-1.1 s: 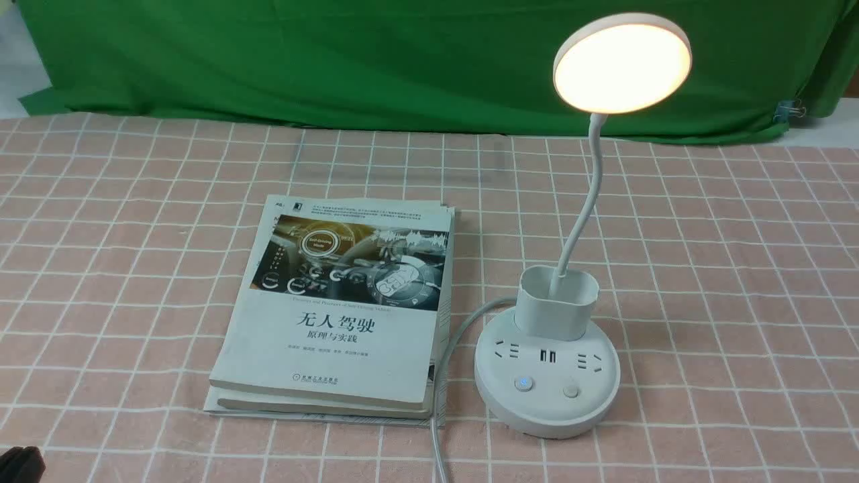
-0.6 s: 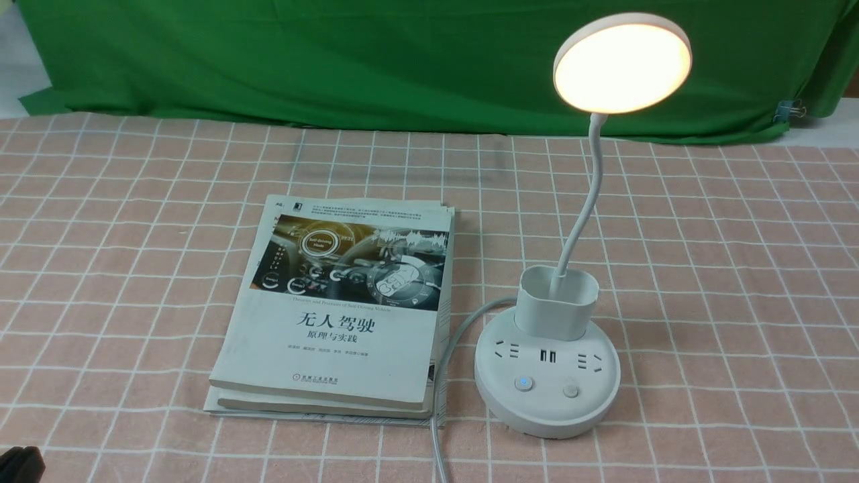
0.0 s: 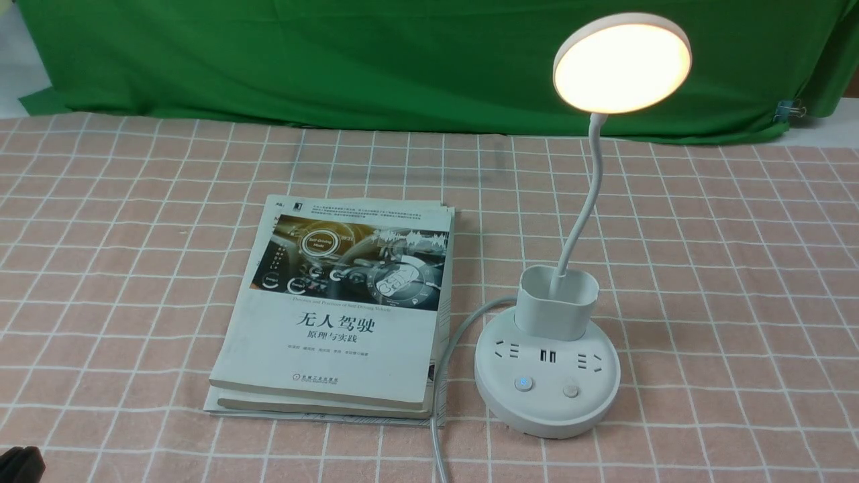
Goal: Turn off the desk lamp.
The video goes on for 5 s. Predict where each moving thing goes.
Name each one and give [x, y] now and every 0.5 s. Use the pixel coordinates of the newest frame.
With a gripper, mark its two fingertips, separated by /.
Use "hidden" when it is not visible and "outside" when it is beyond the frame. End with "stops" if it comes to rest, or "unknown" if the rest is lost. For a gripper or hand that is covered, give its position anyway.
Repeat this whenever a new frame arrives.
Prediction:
right gripper: outside outside outside outside [734, 395]/[726, 373] [540, 380]/[532, 361] [528, 383]/[522, 365] [531, 371]/[524, 354] [527, 385]/[519, 367] [525, 384]/[518, 365] [592, 420]/[582, 398]

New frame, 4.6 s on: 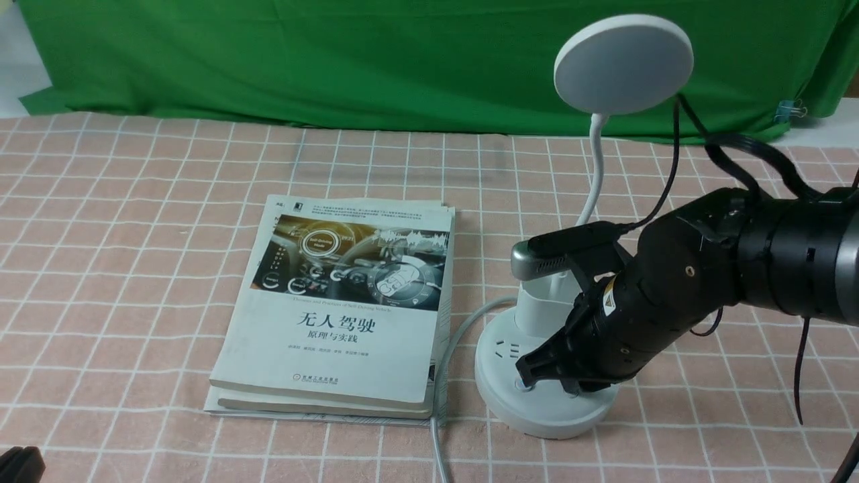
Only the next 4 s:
right gripper: [525, 384]/[518, 365] [609, 429]/[599, 407] [694, 454]/[681, 419] [782, 449]/[767, 387] outside outside outside outside outside

